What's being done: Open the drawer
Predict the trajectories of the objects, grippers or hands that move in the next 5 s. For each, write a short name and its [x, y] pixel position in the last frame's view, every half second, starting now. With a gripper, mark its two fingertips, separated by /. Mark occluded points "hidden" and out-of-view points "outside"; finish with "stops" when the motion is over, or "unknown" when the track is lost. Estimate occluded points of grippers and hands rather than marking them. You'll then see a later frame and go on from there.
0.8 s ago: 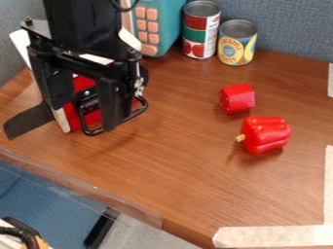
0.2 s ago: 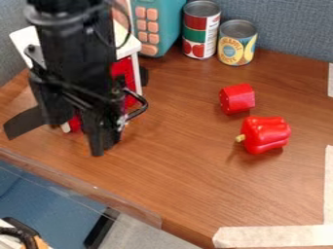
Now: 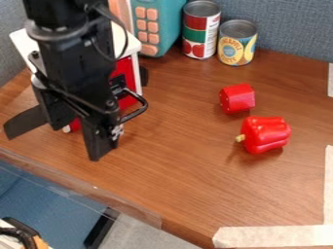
red-fronted wooden drawer: [82, 74] [82, 74] [82, 74] [82, 74] [82, 74] [82, 74] [82, 74] [92, 87] [101, 98] [107, 103] [113, 108]
yellow toy banana: hidden hidden hidden hidden hidden hidden hidden hidden [108, 88] [113, 93] [117, 97]
black robot gripper: [57, 129]/[94, 160] [79, 120]/[109, 152] [94, 115]/[118, 147] [98, 114]/[120, 144] [103, 114]/[122, 141] [110, 120]/[123, 139] [118, 132]/[122, 139] [131, 149]/[135, 157] [143, 163]/[147, 170] [151, 167]/[155, 175] [158, 171]/[162, 179]

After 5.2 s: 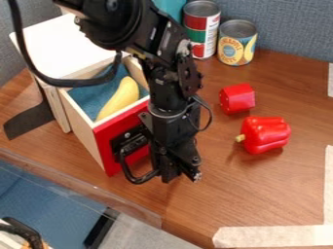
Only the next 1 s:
black robot gripper: [162, 174]/[166, 182] [152, 166]/[167, 182] [143, 158]/[168, 182]

